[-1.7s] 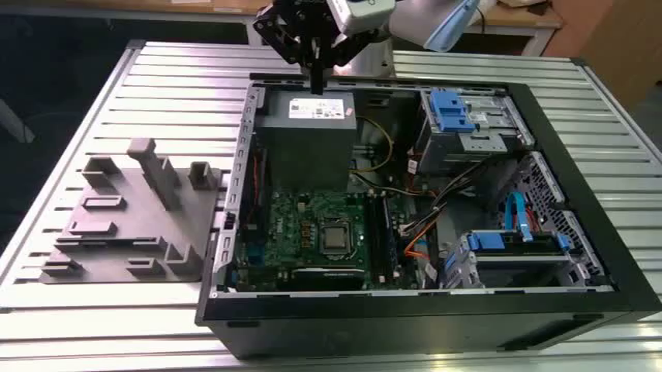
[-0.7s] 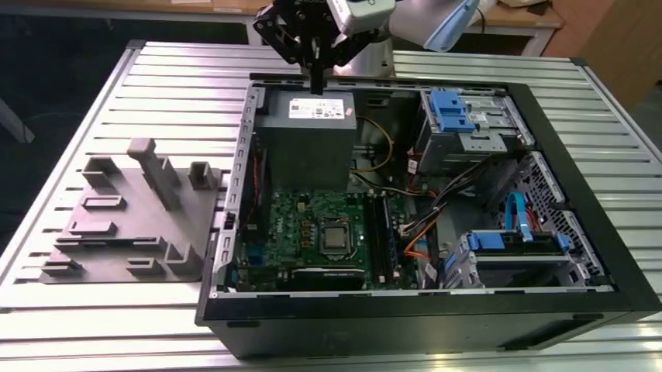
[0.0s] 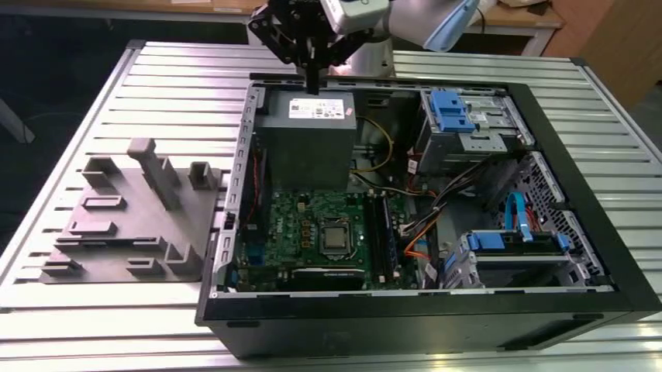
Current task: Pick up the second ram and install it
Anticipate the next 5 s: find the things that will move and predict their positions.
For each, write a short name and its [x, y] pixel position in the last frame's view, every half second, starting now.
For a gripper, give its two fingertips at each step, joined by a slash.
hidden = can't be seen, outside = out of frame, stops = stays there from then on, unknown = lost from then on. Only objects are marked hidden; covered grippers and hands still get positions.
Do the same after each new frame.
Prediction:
gripper: [316, 90]/[316, 90] [310, 90]/[310, 90] [304, 90]/[304, 90] [297, 90]/[297, 90] [291, 89]/[291, 89] [283, 89]/[283, 89] [276, 89]/[276, 89] [268, 89]/[268, 89] [260, 89]/[260, 89] [252, 89]/[252, 89] [243, 89]/[243, 89]

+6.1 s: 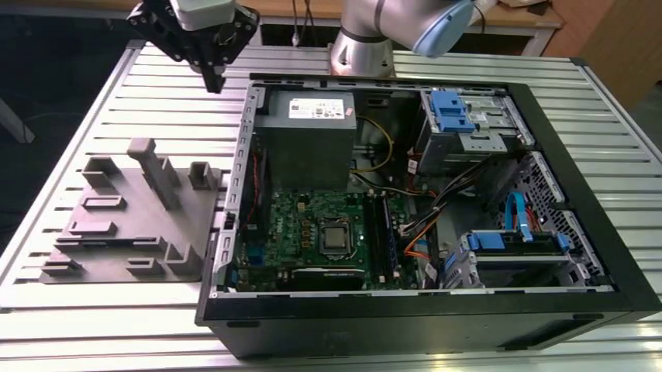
gripper: [221, 88]/[221, 88] [211, 88]/[211, 88] [203, 89]/[203, 89] [195, 90]/[195, 90] [186, 91]/[186, 91] [176, 93]/[176, 93] [169, 95]/[169, 95] [163, 98]/[163, 98] [156, 103]/[156, 103] [150, 108]/[150, 108] [144, 113]/[144, 113]

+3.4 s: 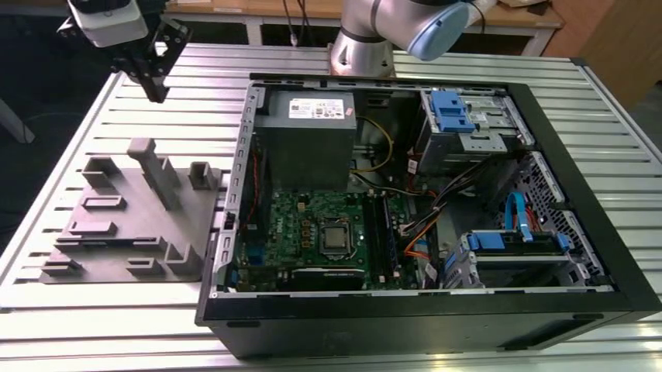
gripper: [164, 98]/[164, 98] [157, 102]/[157, 102] [151, 107]/[151, 107] [145, 112]/[145, 112] [138, 118]/[138, 118] [131, 123]/[131, 123] [124, 129]/[124, 129] [118, 135]/[118, 135] [114, 140]/[114, 140] [110, 144]/[110, 144] [106, 150]/[106, 150]

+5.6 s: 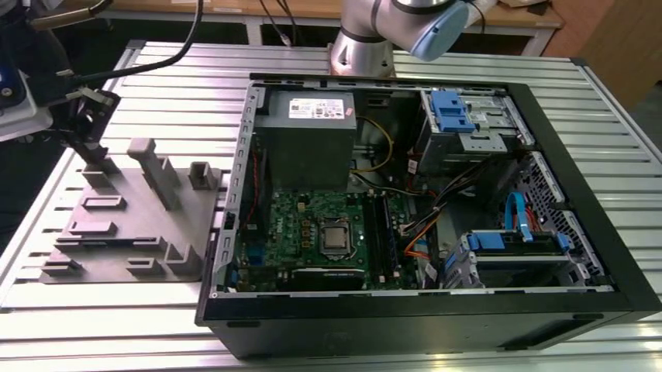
gripper: [102, 158]/[102, 158] [100, 165]/[100, 165] [97, 172]/[97, 172] [95, 179]/[95, 179] [95, 186]/[95, 186] [95, 191]/[95, 191] [94, 195]/[94, 195] [94, 200]/[94, 200] [94, 204]/[94, 204] [94, 207]/[94, 207] [94, 211]/[94, 211]

